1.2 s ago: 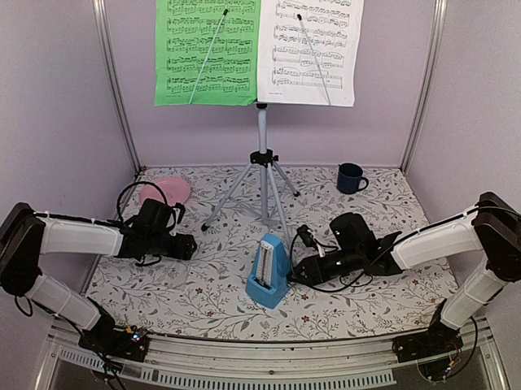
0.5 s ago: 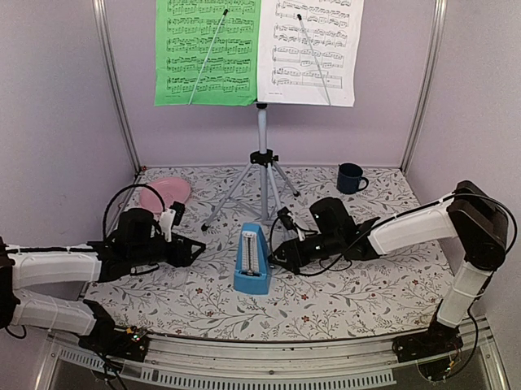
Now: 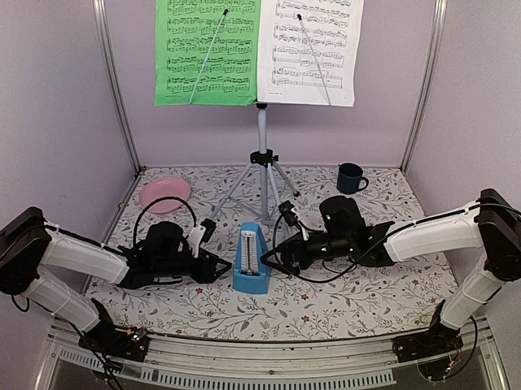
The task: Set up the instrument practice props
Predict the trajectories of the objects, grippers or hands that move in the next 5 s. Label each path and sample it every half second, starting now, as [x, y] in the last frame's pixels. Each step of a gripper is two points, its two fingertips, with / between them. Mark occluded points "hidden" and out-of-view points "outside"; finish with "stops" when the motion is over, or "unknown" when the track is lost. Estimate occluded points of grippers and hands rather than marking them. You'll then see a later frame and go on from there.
robot's left gripper: [219, 259]/[231, 266] [228, 262]/[240, 268] [229, 258]/[241, 265] [229, 257]/[241, 264] [228, 255]/[241, 262] [226, 255]/[239, 262] [186, 221]/[202, 224] [161, 200]/[179, 200] [174, 210]/[194, 207] [174, 223]/[195, 219] [173, 228]/[194, 223]
robot's right gripper: [262, 260]/[279, 248] [250, 245]/[270, 235] [256, 243]/[269, 237] [254, 254]/[274, 243] [260, 245]/[284, 235] [318, 244]/[342, 240] [339, 229]/[364, 225] [339, 208]/[362, 206] [340, 211]/[358, 215] [336, 222]/[352, 229] [336, 222]/[353, 230]

